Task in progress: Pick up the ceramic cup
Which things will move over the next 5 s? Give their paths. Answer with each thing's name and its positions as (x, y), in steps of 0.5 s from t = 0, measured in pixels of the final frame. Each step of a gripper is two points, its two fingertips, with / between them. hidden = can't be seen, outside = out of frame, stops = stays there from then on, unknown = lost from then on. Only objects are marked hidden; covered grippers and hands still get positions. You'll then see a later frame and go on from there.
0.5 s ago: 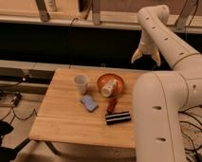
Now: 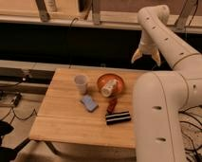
robot's right gripper: (134, 66)/(157, 68) (134, 66)/(157, 68) (134, 66)/(157, 68) (134, 66)/(157, 68) (128, 67)/(150, 66) (110, 72)/(130, 68) (87, 78)/(107, 74) (87, 78)/(106, 74) (86, 78)/(106, 75) (84, 84)/(102, 82) (78, 84)/(96, 81)

